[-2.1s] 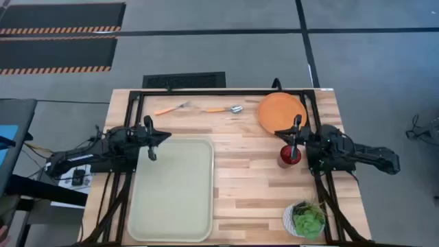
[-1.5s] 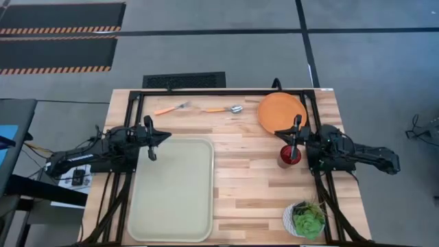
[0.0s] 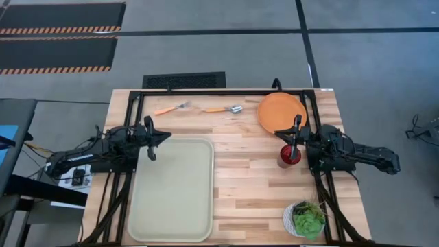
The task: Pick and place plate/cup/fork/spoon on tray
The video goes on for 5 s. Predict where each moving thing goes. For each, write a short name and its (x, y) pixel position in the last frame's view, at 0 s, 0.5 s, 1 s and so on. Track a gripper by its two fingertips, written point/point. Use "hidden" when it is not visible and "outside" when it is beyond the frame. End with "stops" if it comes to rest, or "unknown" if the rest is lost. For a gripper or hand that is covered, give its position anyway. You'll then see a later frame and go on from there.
beige tray: (171, 189) (171, 189) (171, 189) (171, 189) (171, 189) (172, 188) (172, 187) (175, 186) (190, 183) (208, 166) (209, 141)
robot's left gripper: (172, 134)/(172, 134) (172, 141)/(172, 141) (180, 142)/(180, 142) (181, 141)/(181, 141) (183, 134)/(183, 140) (179, 131)/(180, 139) (177, 137)/(177, 143) (177, 141)/(177, 143) (179, 136)/(179, 136) (179, 131)/(179, 132) (167, 131)/(168, 131)

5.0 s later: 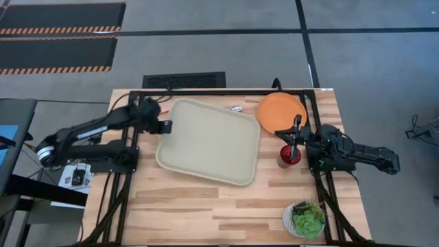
beige tray: (209, 141) (210, 145) (210, 156) (215, 159) (216, 160) stops
robot's left gripper: (167, 131)/(168, 131) (167, 141)/(167, 141) (166, 150)/(167, 151) (171, 156)/(171, 156) (171, 160)/(172, 160) (169, 161)/(171, 161) (170, 162)/(173, 162) (167, 160)/(171, 160) (165, 153)/(170, 154) (182, 153)/(182, 153) (183, 150)/(183, 150)

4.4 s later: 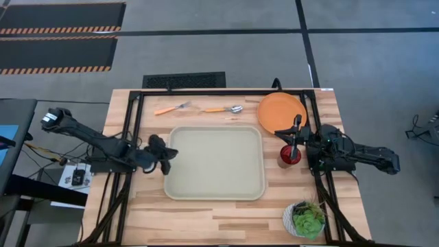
red cup: (289, 156) (289, 156) (289, 156) (289, 156) (289, 156) (289, 156) (287, 155) (282, 151) (277, 148) hidden hidden
robot's left gripper: (179, 151)/(179, 151) (183, 152)/(183, 152) (184, 141)/(184, 141) (185, 133)/(185, 133) (188, 132)/(188, 132) stops
robot's right gripper: (274, 134)/(275, 132) (274, 134)/(275, 132) (275, 134)/(275, 131) (279, 125)/(279, 125) (270, 136)/(270, 136) (284, 162)/(289, 156) (287, 166)/(292, 160) (286, 164)/(287, 161) (272, 159)/(272, 158) (233, 154)/(233, 154) (224, 152)/(224, 151)

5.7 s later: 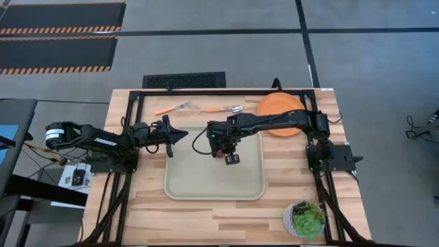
red cup: (219, 146) (219, 146) (219, 146) (219, 146) (219, 146) (219, 146) (219, 146) (218, 146) (200, 139) (181, 131) (180, 132)
robot's left gripper: (189, 133)/(189, 133) (189, 134)/(189, 134) (190, 137)/(190, 137) (202, 145)/(202, 145) (207, 145)/(207, 148) (219, 149)/(218, 155) (218, 150)/(217, 156) (218, 152)/(217, 155) (199, 143)/(199, 143) (184, 134)/(184, 134) (185, 136)/(185, 136)
robot's right gripper: (222, 152)/(221, 149) (224, 152)/(222, 147) (231, 157)/(231, 156) (247, 146)/(247, 145) (253, 146)/(253, 145) stops

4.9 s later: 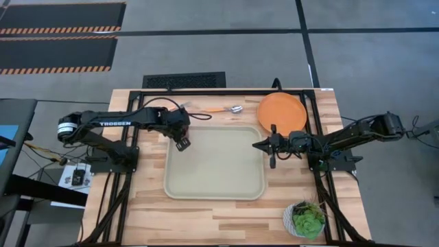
fork with orange handle: (171, 108) (171, 108) (171, 108) hidden (171, 108) (171, 108) (171, 108) (171, 108) (171, 108) (172, 102) (176, 97)
robot's left gripper: (185, 136)/(185, 136) (184, 137)/(185, 137) (184, 136)/(186, 139) (185, 129)/(187, 133) (175, 121)/(175, 121) (166, 106)/(166, 106) (167, 108)/(167, 108) (168, 105)/(169, 110) (169, 110)/(170, 113) (169, 110)/(169, 111) (169, 97)/(170, 98)

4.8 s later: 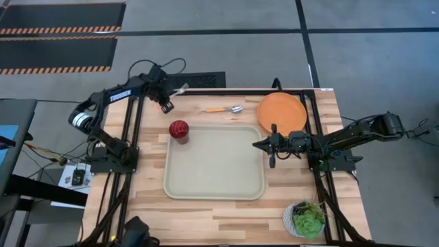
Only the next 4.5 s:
fork with orange handle: (172, 95) (183, 100) (191, 106) (196, 113) (200, 117) (220, 125) (237, 137) (248, 154) (250, 158) (252, 162)
robot's left gripper: (168, 100)/(169, 101) (180, 100)/(181, 101) (195, 109)/(196, 110) (197, 116)/(198, 118) (198, 118)/(199, 120) (195, 121)/(197, 126) (188, 126)/(188, 127) (182, 126)/(182, 126) stops
robot's right gripper: (252, 145)/(252, 144) (249, 138)/(249, 137) (220, 123)/(224, 116) (197, 115)/(202, 109) (197, 112)/(199, 110) (207, 111)/(207, 110) (235, 148)/(236, 147) (245, 155)/(246, 155) (247, 156)/(248, 156) (247, 159)/(248, 158)

